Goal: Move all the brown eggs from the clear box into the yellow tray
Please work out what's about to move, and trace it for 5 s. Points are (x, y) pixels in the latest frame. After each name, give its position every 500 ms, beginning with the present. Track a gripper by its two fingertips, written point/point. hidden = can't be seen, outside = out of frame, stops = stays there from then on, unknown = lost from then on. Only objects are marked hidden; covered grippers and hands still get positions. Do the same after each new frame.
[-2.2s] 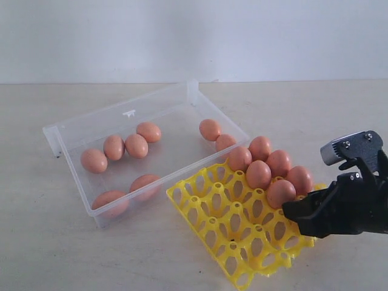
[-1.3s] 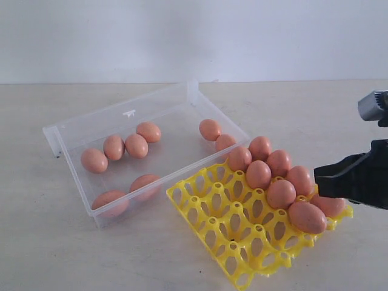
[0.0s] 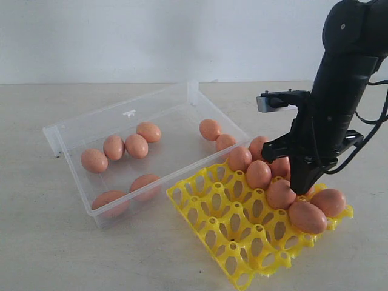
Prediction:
yellow egg tray: (255, 217) (259, 218) (266, 219) stops
brown egg: (94, 161) (94, 161) (94, 161) (94, 161) (94, 161) (94, 161) (95, 161) (101, 160) (106, 169) (110, 177) (112, 183)
brown egg: (114, 147) (114, 147) (114, 147) (114, 147) (114, 147) (114, 148) (113, 149) (117, 146) (109, 144) (101, 143) (96, 141)
brown egg: (149, 132) (149, 132) (149, 132) (149, 132) (149, 132) (149, 132) (152, 132) (163, 126) (170, 125) (178, 124) (182, 123)
brown egg: (145, 187) (145, 187) (145, 187) (145, 187) (145, 187) (145, 187) (145, 187) (146, 187) (148, 185) (150, 183) (152, 181)
brown egg: (307, 217) (314, 218) (323, 217) (322, 213) stops
brown egg: (328, 202) (332, 202) (337, 199) (336, 196) (336, 196) (336, 196) hidden hidden hidden hidden (336, 196)
brown egg: (281, 194) (285, 195) (291, 195) stops
robot's right gripper: (296, 189)/(296, 189) (290, 195)/(290, 195) (304, 223)/(304, 223) (201, 119)/(201, 119) (150, 142)/(150, 142) (117, 132)/(138, 121) (122, 145)/(142, 135) (127, 140)/(147, 133) (130, 150)/(155, 140) (124, 147)/(147, 141) (133, 98)/(163, 92)

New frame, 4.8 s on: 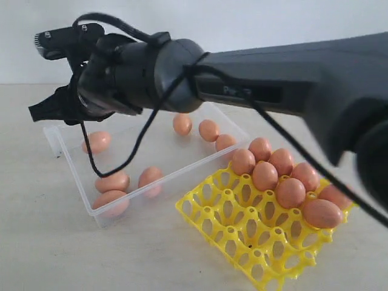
brown egg: hidden hidden hidden (231, 133) (222, 151) (215, 166) (219, 170) (223, 174) stops
brown egg: (96, 142) (96, 140) (96, 138) (97, 136) (100, 135) (101, 136) (93, 143) (86, 151) (83, 155) stops
brown egg: (151, 182) (154, 181) (157, 180) stops
robot's right gripper: (72, 108)/(101, 100) (231, 91)/(263, 87) (274, 62)/(283, 64) (208, 153)/(215, 148) (205, 170)/(211, 154) (205, 180)/(214, 165) (206, 178)/(217, 165) (204, 177)/(217, 163) (186, 62)/(196, 54) (179, 15)/(179, 14) (151, 63)/(151, 63)

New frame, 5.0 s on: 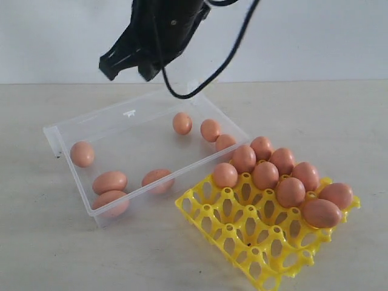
brown egg: (110, 183) (111, 182) (113, 181) (89, 131) (107, 91) (215, 113) (239, 150) (242, 168) (243, 174) (245, 180) (246, 189)
robot's right gripper: (151, 63)/(151, 63) (93, 184)/(104, 156) (103, 197)/(115, 173) (76, 137)/(101, 126) (107, 85)/(139, 83) (191, 111)/(205, 110) (219, 164)/(235, 149) (223, 186)/(237, 166) (224, 196)/(238, 178) (228, 191)/(244, 175) (227, 182)/(243, 166)

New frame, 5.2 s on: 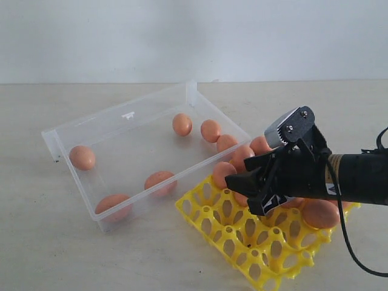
brown egg: (182, 124) (182, 124) (182, 124) (182, 124) (182, 124) (182, 124) (182, 125) (182, 127) (155, 107) (146, 70) (279, 101)
robot's right gripper: (225, 182)/(243, 164) (220, 165)/(238, 149) (138, 60)/(138, 60) (146, 115)/(146, 115) (134, 118)/(136, 116) (160, 108)/(192, 106) (164, 119)/(194, 116) (169, 124)/(191, 122) (143, 105)/(167, 102) (64, 31)/(96, 24) (267, 74)/(276, 78)

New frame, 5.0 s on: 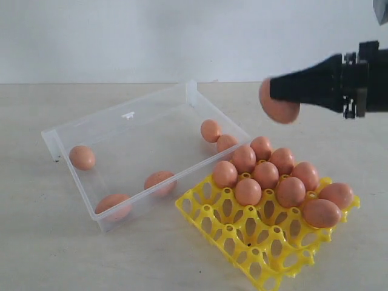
brown egg: (279, 101) (276, 133) (272, 165) (270, 193) (271, 206) (272, 212) stops
robot's right gripper: (267, 74)/(276, 78) (267, 176)/(280, 164) (257, 191)/(272, 177) (256, 189)/(270, 176) (251, 188)/(268, 173) (237, 107)/(246, 102) (172, 20)/(172, 19) (104, 114)/(105, 113) (109, 185)/(123, 158) (124, 189)/(140, 164) (142, 187)/(158, 163)

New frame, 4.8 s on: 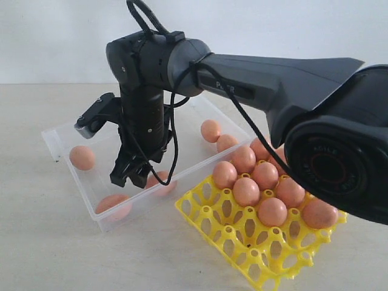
brown egg: (161, 183) (163, 180) (166, 178) (134, 139) hidden (287, 146) (305, 187) (302, 209) (295, 213) (290, 215) (297, 230)
robot's right gripper: (135, 186)/(151, 161) (147, 194)/(164, 171) (155, 188)/(171, 169) (129, 164)/(151, 152) (91, 84)/(120, 77) (247, 114)/(262, 111) (279, 196)/(293, 190) (282, 218)/(299, 205) (280, 216)/(297, 204) (273, 214)/(290, 202) (267, 201)/(284, 189)

